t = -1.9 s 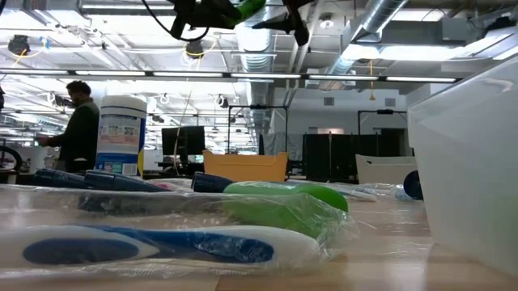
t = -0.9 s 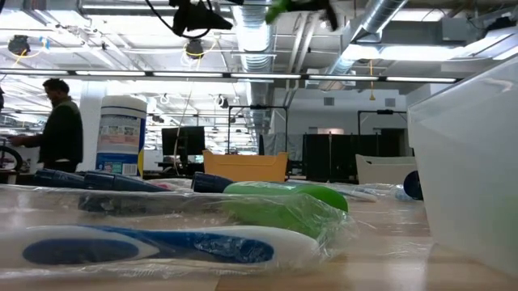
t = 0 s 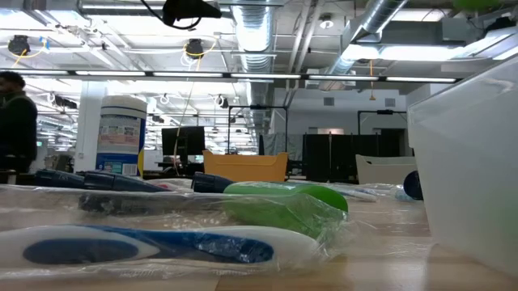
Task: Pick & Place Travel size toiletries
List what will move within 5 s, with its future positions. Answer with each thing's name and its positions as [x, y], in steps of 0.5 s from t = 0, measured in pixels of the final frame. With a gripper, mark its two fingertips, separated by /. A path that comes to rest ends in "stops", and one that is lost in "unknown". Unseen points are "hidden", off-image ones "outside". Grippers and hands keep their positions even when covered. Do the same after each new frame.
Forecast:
green bottle: [475, 1] hidden hidden [493, 223] stops
green bottle: [287, 207] [287, 207] [287, 207] [287, 207] [287, 207] [286, 207] [286, 207] [285, 207] [293, 208] [303, 211] [303, 212]
robot's left gripper: [222, 15]/outside [222, 14]/outside [222, 14]/outside [227, 6]/outside [250, 19]/outside [260, 87]/[209, 61] [271, 165]/[212, 158] [265, 212]/[216, 214] [253, 213]/[236, 214] [262, 161]/[252, 161] [273, 92]/[213, 89]

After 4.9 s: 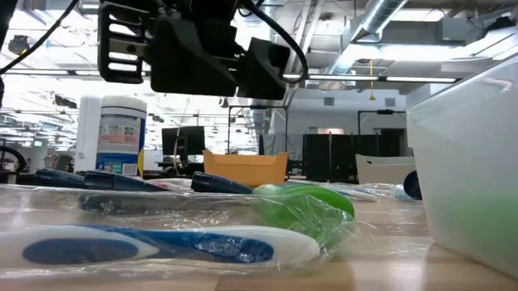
green bottle: [303, 212] [303, 212] [303, 212] [303, 212] [307, 209] [304, 172] [284, 106] [221, 27] [201, 22] stops
robot's left gripper: [276, 97]/[228, 92] [281, 74]/[210, 76] [317, 129]/[245, 137] [321, 200]/[245, 214] [300, 225]/[241, 232] [296, 224]/[255, 223] [288, 112]/[268, 104] [225, 40]/[216, 27] [207, 36]/[200, 23] [208, 39]/[201, 28] [210, 39]/[205, 30]
robot's right gripper: outside outside outside outside outside outside outside outside/[323, 42] outside/[244, 22] outside/[234, 35] [211, 1]/[227, 33]

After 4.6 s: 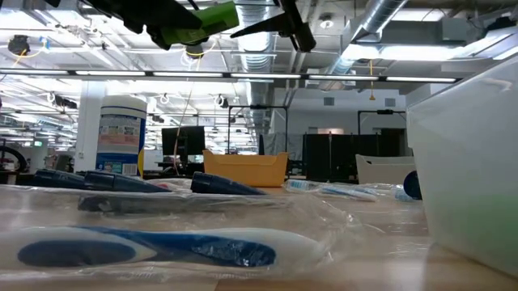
robot's left gripper: [208, 39]/[202, 28] [210, 39]/[206, 29] [211, 37]/[207, 27] [211, 40]/[205, 25] [204, 38]/[193, 22] [203, 38]/[193, 22] [203, 38]/[193, 22] [204, 38]/[193, 21] [204, 38]/[194, 21] [204, 38]/[194, 21] [198, 36]/[189, 15]
robot's right gripper: outside/[233, 34] [211, 0]/[227, 31] [214, 6]/[223, 23] outside/[226, 13] outside/[374, 3] outside outside outside outside outside outside

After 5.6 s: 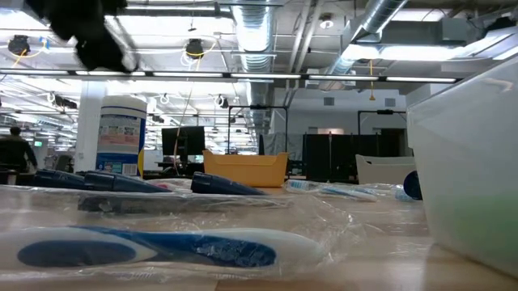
dark blue tube: [68, 180] [68, 180] [79, 172] [108, 151] [137, 130] [190, 93] [215, 102] [226, 82] [225, 82] [228, 78] [228, 77]
robot's left gripper: [129, 81]/[124, 62] [98, 151]/[91, 154] [79, 178]/[69, 183] [68, 192]/[60, 195] [78, 176]/[77, 173] [184, 103]/[190, 97] [213, 110]/[218, 105] [224, 92]/[229, 85] [222, 91]/[227, 85] [224, 88]/[230, 82] [225, 87]/[231, 81]
robot's right gripper: outside outside outside outside outside [342, 20]/[351, 38] [308, 33]/[318, 48] [253, 60]/[263, 79] [227, 58]/[236, 76] [230, 65]/[237, 79] [232, 70]/[232, 71]

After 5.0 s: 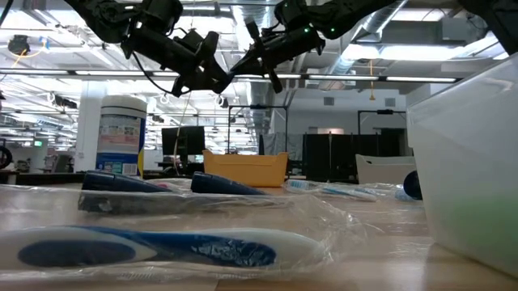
dark blue tube: [228, 77] [314, 89] [377, 111] [406, 149] hidden hidden hidden hidden hidden hidden hidden
dark tube with red marking: [139, 184] [139, 184] [139, 184] [139, 184] [139, 184] [139, 184] [139, 184] [139, 184] [139, 184] [139, 184] [146, 171]
robot's left gripper: [225, 87]/[231, 81] [222, 90]/[234, 78] [211, 75]/[221, 62] [204, 89]/[214, 77] [193, 98]/[197, 80] [160, 106]/[150, 84] [129, 151]/[112, 139] [123, 165]/[104, 154] [131, 187]/[108, 183] [129, 195]/[110, 193] [129, 186]/[122, 182]
robot's right gripper: [232, 70]/[232, 71] [286, 69]/[286, 69] [394, 105]/[394, 105] [409, 142]/[409, 142] [407, 161]/[408, 160] [399, 157]/[408, 152] [397, 133]/[407, 130] [397, 131]/[407, 128] [397, 131]/[407, 128] [394, 131]/[403, 130] [370, 108]/[379, 111]

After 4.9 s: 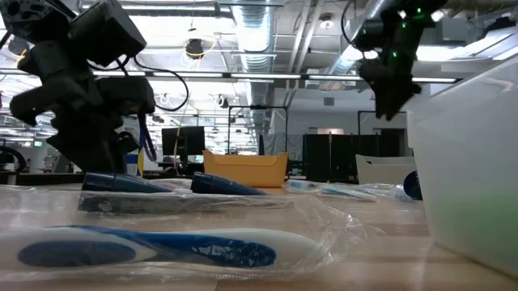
dark tube with red marking: [138, 184] [178, 122] [191, 55] [187, 21] [186, 11] [186, 8] [186, 5] [187, 3] stops
robot's left gripper: [124, 193]/[116, 190] [162, 134]/[162, 122] [189, 62]/[193, 47] [189, 22]/[188, 6] [189, 18]/[188, 2] [188, 12]/outside [187, 10]/outside [187, 7]/outside [188, 5]/outside [195, 5]/outside outside
robot's right gripper: [378, 118]/[388, 121] [336, 62]/[342, 70] [299, 20]/[303, 31] outside/[250, 6] outside/[208, 6] [187, 1]/[203, 9] [184, 3]/[201, 11] [187, 0]/[206, 5] outside outside outside/[201, 2]

